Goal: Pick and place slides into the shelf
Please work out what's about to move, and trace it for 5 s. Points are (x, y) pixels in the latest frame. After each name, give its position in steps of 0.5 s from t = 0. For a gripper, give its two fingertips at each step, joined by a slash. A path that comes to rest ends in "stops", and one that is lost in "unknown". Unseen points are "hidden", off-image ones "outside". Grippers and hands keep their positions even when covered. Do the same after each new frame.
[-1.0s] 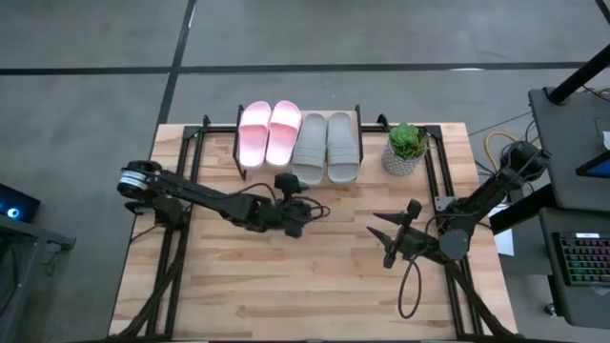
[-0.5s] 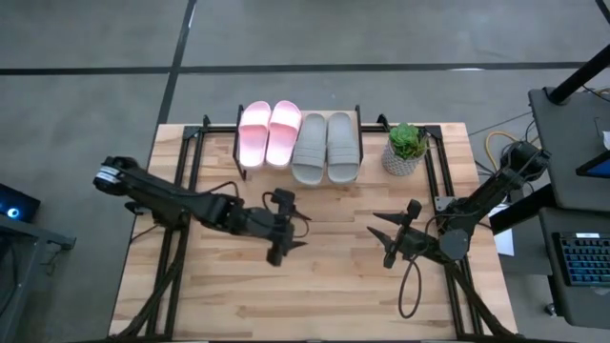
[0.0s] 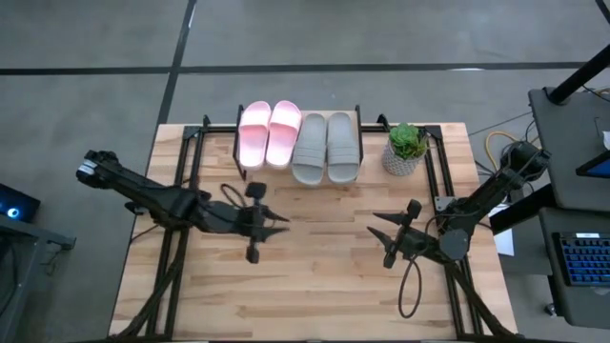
robot's left gripper: (291, 222)/(291, 229) (270, 236)/(270, 237) (264, 183)/(264, 183) (247, 185)/(247, 185) (238, 198)/(238, 198) (242, 200)/(242, 200) stops
robot's right gripper: (368, 226)/(373, 215) (368, 226)/(373, 215) (368, 226)/(373, 215) (368, 226)/(373, 215) (368, 226)/(373, 215) (358, 249)/(358, 239) (340, 194)/(340, 194) (381, 191)/(381, 191) (382, 200)/(382, 200) (391, 197)/(391, 197) (385, 201)/(385, 201)

